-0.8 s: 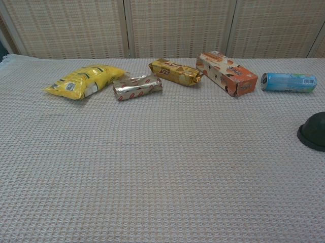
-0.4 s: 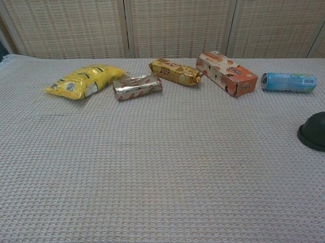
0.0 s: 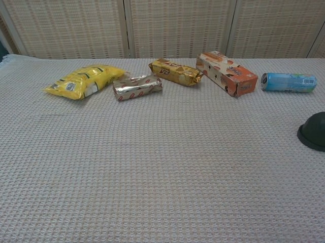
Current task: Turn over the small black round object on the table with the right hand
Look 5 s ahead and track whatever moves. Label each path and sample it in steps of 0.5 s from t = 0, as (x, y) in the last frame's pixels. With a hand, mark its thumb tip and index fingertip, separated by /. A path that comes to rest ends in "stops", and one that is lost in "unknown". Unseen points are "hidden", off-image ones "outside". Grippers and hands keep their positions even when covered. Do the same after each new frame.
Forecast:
black dice cup: (320, 129) (320, 129) (320, 129) (320, 129) (320, 129) (324, 125) (310, 90) (321, 92) (323, 84) (321, 79) (323, 99)
black round dice tray: (317, 137) (317, 137) (317, 137) (317, 137) (317, 137) (322, 132) (303, 96) (319, 96) (319, 87) (315, 84) (320, 103)
right hand: outside outside (324, 116)/(321, 88) (324, 128)/(307, 105) (323, 139)/(304, 121) (324, 137)/(311, 119) (307, 110)/(293, 78) (320, 111)/(315, 78) (324, 102)/(314, 68) (323, 98)/(308, 62) (323, 116)/(315, 85)

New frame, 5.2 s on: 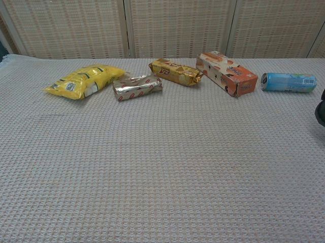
black dice cup: (324, 111) (313, 123) (315, 127) (319, 130) (315, 129) (316, 130) (318, 126) (318, 120) hidden hidden hidden
black round dice tray: (324, 115) (309, 131) (311, 135) (316, 139) stops
right hand: (324, 127)/(321, 99) (314, 139)/(296, 116) (316, 143)/(298, 121) (323, 146)/(301, 108) (324, 135)/(298, 107) (324, 135)/(305, 118) (324, 130)/(307, 113) (324, 124)/(307, 106) outside outside outside

